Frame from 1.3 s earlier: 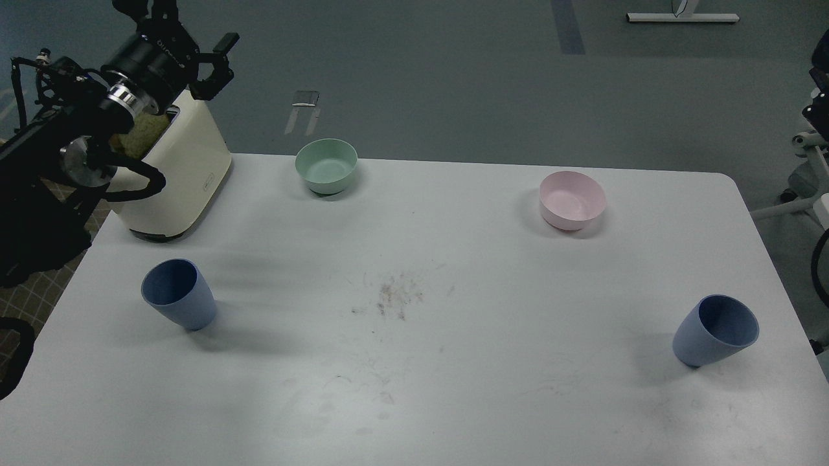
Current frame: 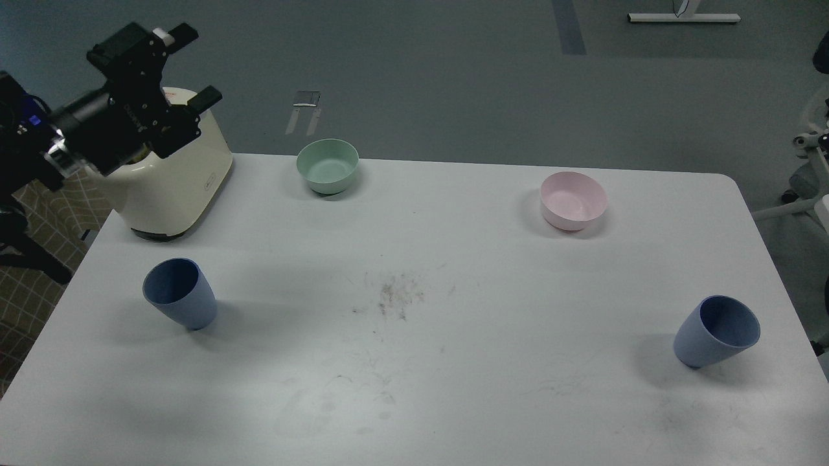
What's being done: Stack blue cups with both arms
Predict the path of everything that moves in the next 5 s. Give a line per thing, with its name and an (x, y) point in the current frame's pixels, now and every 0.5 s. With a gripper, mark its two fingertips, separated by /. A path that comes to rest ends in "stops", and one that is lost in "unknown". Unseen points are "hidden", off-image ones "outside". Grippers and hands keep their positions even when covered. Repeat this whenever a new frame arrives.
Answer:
blue cup: (180, 294) (180, 294) (181, 294) (183, 292) (215, 274) (347, 227) (409, 281) (406, 288) (411, 288) stops
robot's left gripper: (192, 35)/(215, 88) (150, 206)/(121, 221) (148, 276)/(111, 268) (169, 280)/(157, 279) (175, 262)/(175, 262) (352, 198)/(352, 198) (405, 261)/(405, 261) (404, 276)/(395, 263) (413, 273)/(387, 243) (400, 51)/(380, 76) outside/(242, 26)

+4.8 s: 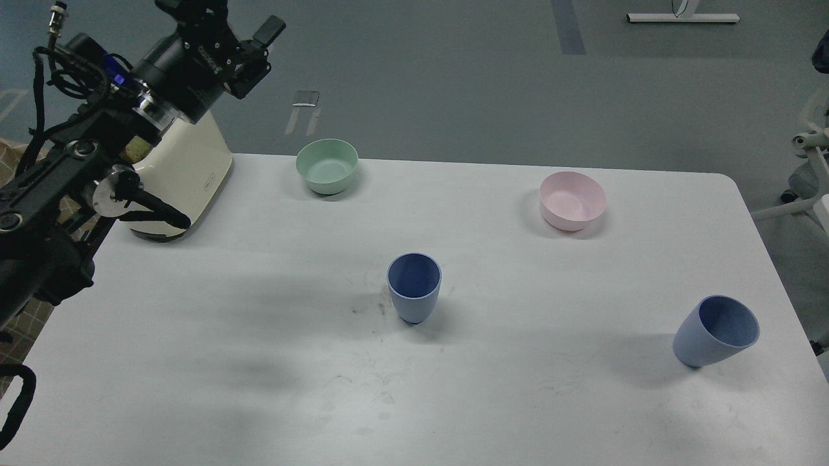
blue cup: (715, 330) (715, 330) (714, 330) (710, 316) (694, 233) (589, 123) (419, 205) (420, 243) (418, 250) (409, 262) (418, 272)
robot's left gripper: outside/(275, 18) outside/(234, 39) outside/(246, 52) (204, 2)/(247, 58) (201, 2)/(244, 58) (204, 1)/(247, 58) (207, 6)/(249, 63) (212, 7)/(254, 64) (221, 10)/(262, 66) stops
robot's right gripper: outside (778, 223)/outside (733, 297)/(769, 303) (732, 312)/(733, 312) (757, 223)/(757, 223) (577, 79)/(577, 79) (428, 182)/(428, 182) (434, 217)/(434, 217) (433, 223)/(434, 222) (425, 243)/(449, 222) (451, 65)/(500, 59)

